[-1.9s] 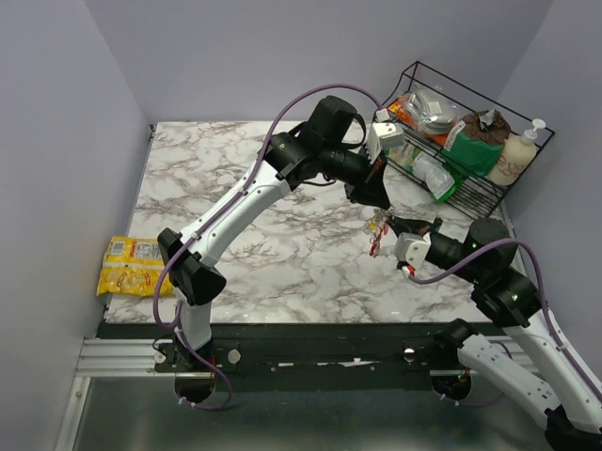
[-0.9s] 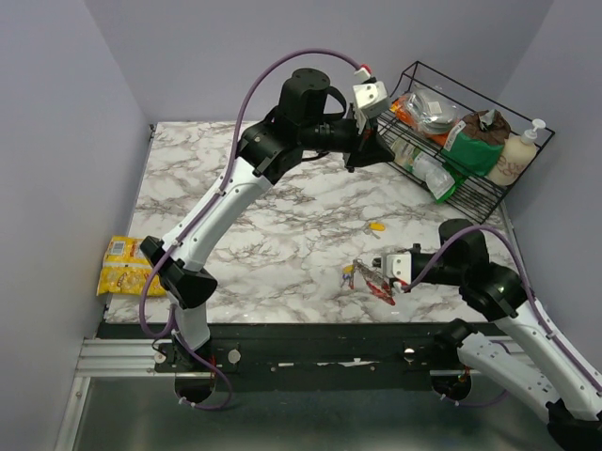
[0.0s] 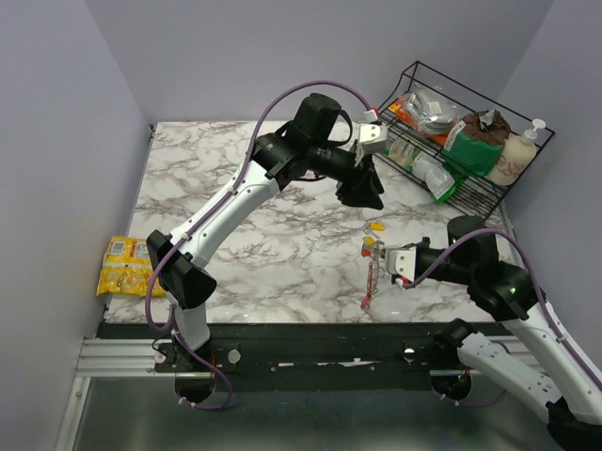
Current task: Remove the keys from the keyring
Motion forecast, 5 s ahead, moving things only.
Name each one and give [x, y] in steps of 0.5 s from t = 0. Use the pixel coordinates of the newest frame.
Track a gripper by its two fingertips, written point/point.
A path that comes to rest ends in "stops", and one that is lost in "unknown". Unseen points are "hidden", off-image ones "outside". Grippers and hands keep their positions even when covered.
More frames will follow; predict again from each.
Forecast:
metal keyring with red handle and tagged keys: [373, 270] [374, 268] [378, 262] [379, 259] [382, 259] [385, 258] [385, 254] [384, 252] [382, 248] [385, 243] [385, 243]
robot's left gripper: [384, 192]/[384, 206] [383, 212]/[380, 228] [382, 221]/[377, 238] [385, 230]/[381, 243] [388, 239]/[385, 246] [391, 243]/[391, 243] [390, 237]/[390, 237] [386, 234]/[386, 234] [380, 232]/[380, 232] stops
robot's right gripper: [381, 252]/[381, 252] [385, 243]/[385, 243] [388, 240]/[388, 240] [389, 239]/[389, 239] [392, 235]/[392, 235] [394, 232]/[394, 232] [392, 226]/[392, 226] [388, 223]/[388, 223] [384, 220]/[384, 220] stops

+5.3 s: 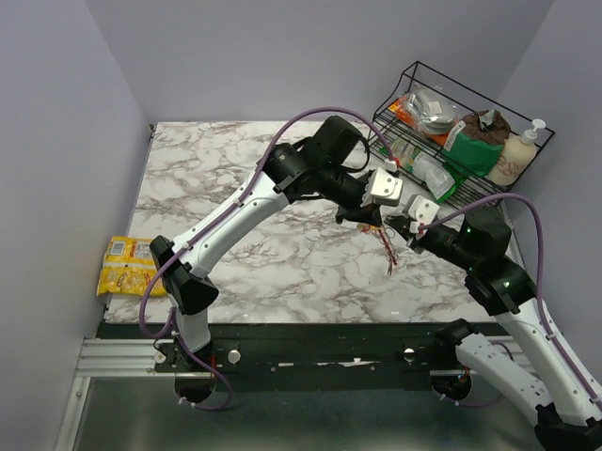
metal keyring with red handle and tagged keys: [386, 242] [389, 242] [392, 238] [394, 237] [396, 236] [396, 236] [394, 235] [392, 235] [393, 231] [384, 229] [348, 226]
robot's left gripper: [381, 226]/[381, 226] [384, 224]/[384, 224] [386, 224]/[384, 228] [393, 212]/[392, 219] [396, 219]/[395, 226] [399, 213]/[399, 219] [398, 210]/[398, 217] [397, 213]/[397, 213] [397, 209]/[397, 209] [399, 204]/[399, 204] [374, 189]/[374, 189]
robot's right gripper: [387, 216]/[387, 216] [388, 214]/[388, 214] [395, 212]/[395, 212] [395, 212]/[395, 212] [399, 210]/[399, 210] [400, 209]/[400, 209] [401, 209]/[401, 209] [402, 207]/[402, 207] [403, 207]/[403, 207] [387, 223]/[387, 223] [397, 230]/[397, 230]

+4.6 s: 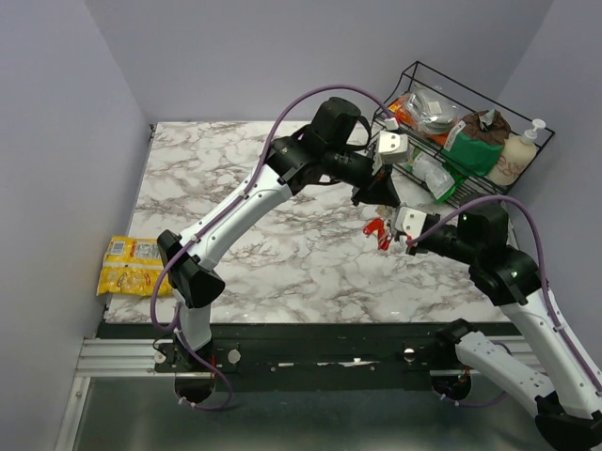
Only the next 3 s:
metal keyring with red handle and tagged keys: [383, 229] [342, 226] [301, 222] [291, 221] [280, 226] stops
robot's left gripper: [400, 204]/[400, 204] [360, 183]/[360, 183] [298, 204]/[298, 204] [289, 206]/[289, 206] [283, 205]/[290, 212] [248, 149]/[271, 168] [206, 172]/[238, 189]
robot's right gripper: [387, 222]/[387, 222] [398, 232]/[398, 232] [384, 255]/[384, 255] [376, 268]/[376, 268] [369, 275]/[369, 249] [386, 218]/[409, 189] [459, 202]/[504, 201]

